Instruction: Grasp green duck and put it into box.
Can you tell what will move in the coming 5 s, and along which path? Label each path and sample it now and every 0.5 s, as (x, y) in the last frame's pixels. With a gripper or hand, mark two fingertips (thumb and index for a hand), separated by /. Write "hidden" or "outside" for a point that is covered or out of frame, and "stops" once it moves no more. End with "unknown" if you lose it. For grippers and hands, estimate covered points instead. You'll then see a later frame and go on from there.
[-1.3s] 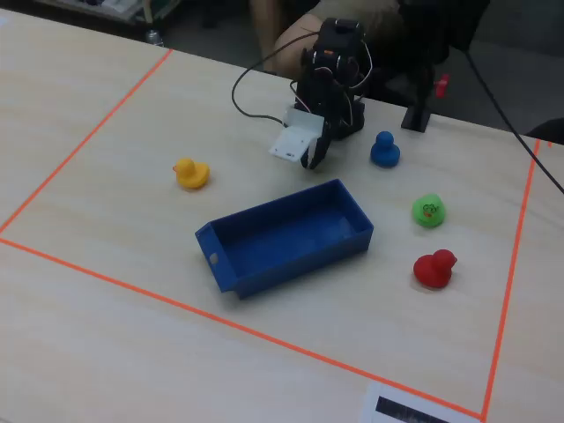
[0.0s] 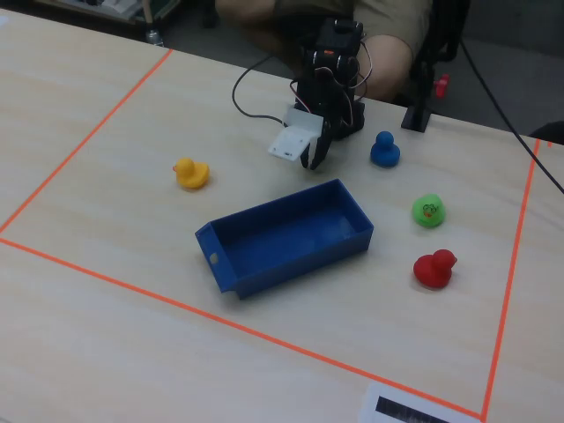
green duck: (428, 211) (428, 211) (428, 211) (428, 211) (428, 211) (428, 211) (422, 210) (414, 209) (353, 220) (292, 230) (267, 234)
black robot gripper: (305, 167)/(312, 169) (301, 162)/(308, 164) (308, 144)/(322, 148) (386, 143)/(412, 145) (420, 179)/(452, 178) (423, 202)/(455, 199) (416, 206)/(439, 205) (406, 206)/(420, 208) (358, 190)/(372, 193) (309, 175)/(323, 178) (298, 163)/(309, 165)

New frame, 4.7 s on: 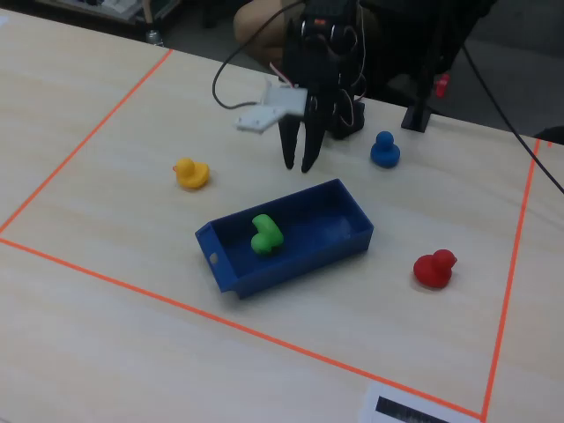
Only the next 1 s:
black robot gripper: (290, 168)/(304, 172) (303, 159)/(312, 160) (310, 163)/(317, 164)
human hand: outside (359, 17)/(362, 27) (373, 10)/(378, 21)

